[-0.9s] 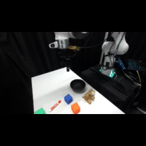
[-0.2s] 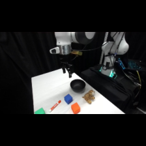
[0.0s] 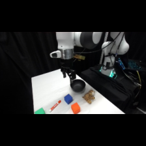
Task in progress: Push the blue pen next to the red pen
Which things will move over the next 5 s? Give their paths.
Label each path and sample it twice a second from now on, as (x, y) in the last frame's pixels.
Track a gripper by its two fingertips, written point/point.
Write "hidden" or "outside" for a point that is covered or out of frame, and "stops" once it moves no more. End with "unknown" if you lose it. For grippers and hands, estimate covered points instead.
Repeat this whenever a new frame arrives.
gripper: (65, 77)/(71, 82) (64, 90)/(73, 99) (63, 108)/(73, 120) (61, 121)/(71, 136) (61, 126)/(71, 140) (63, 127)/(72, 140) (58, 121)/(65, 134) (51, 110)/(56, 120) (53, 107)/(58, 117) (61, 113)/(69, 126) (66, 118)/(76, 131)

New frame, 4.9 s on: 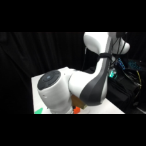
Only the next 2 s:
gripper: (66, 118)/(75, 131) (68, 120)/(76, 133) (67, 120)/(74, 132) (61, 113)/(67, 123) (56, 105)/(61, 113)

